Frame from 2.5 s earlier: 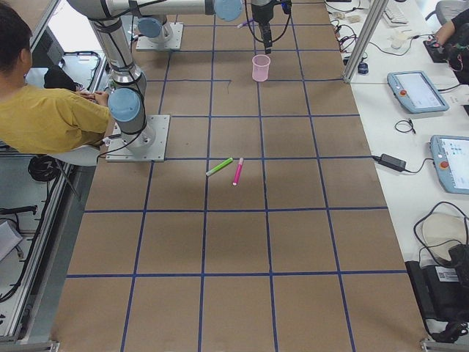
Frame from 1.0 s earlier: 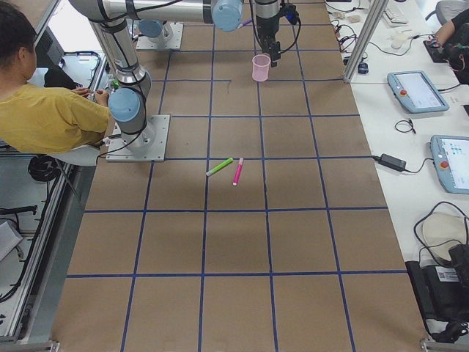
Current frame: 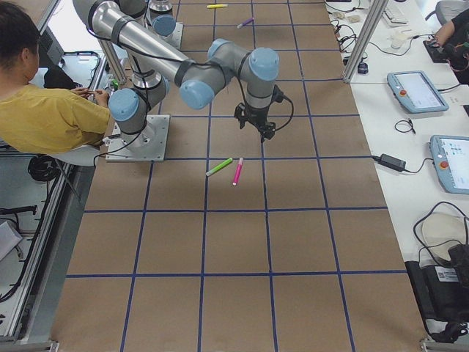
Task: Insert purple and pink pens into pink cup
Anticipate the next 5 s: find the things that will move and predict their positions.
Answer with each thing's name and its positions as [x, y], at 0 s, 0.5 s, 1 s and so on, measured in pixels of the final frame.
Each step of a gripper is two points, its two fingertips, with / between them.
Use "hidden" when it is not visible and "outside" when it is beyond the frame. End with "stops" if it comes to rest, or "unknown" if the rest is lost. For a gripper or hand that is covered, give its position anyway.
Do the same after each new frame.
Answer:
pink pen: [238, 172] [238, 172] [238, 172] hidden hidden hidden hidden hidden hidden [255, 158] [260, 109]
right gripper: [262, 142]/[241, 128] [256, 152]/[236, 142] [249, 163]/[230, 156] [246, 169]/[228, 165] [245, 172]/[229, 169] [244, 174]/[231, 172] [242, 173]/[233, 172] [240, 172]/[235, 172] [249, 165]/[243, 165] [258, 158]/[252, 158] [263, 110]/[257, 110]
left gripper: outside outside [256, 12]/[248, 8] [255, 14]/[247, 10] [253, 17]/[245, 13] [252, 19]/[244, 16] [251, 21]/[246, 18] [249, 21]/[247, 19] [250, 18]/[248, 17] stops

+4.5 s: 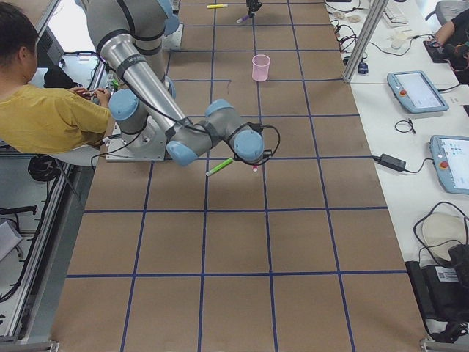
pink pen: [255, 158] [260, 109] [263, 84] [265, 62] [266, 45] [264, 53] [263, 57] [261, 62] [260, 69] stops
right gripper: [258, 158]/[252, 158] [263, 110]/[257, 110] [266, 86]/[260, 86] [267, 64]/[262, 64] [268, 48]/[263, 48] [266, 54]/[261, 54] [265, 56]/[260, 56] [266, 57]/[259, 57] [275, 50]/[257, 50] [273, 50]/[254, 49] [270, 51]/[250, 49]

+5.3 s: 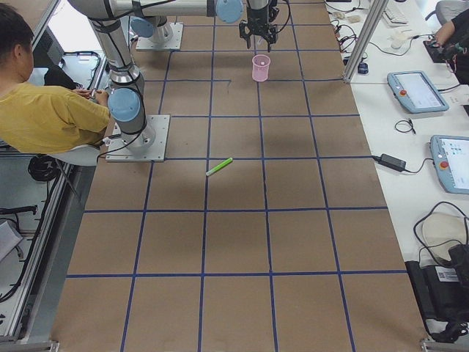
purple pen: [259, 37] [260, 46] [262, 54] [261, 56] [261, 57] [262, 60] stops
right gripper: [269, 51]/[248, 48] [264, 54]/[253, 48] [259, 57]/[257, 48] stops
left gripper: [262, 34]/[259, 32] [263, 41]/[260, 40] [264, 48]/[261, 47] [264, 49]/[261, 47] [264, 49]/[261, 47] [270, 44]/[265, 39] [276, 37]/[269, 31] outside outside outside outside

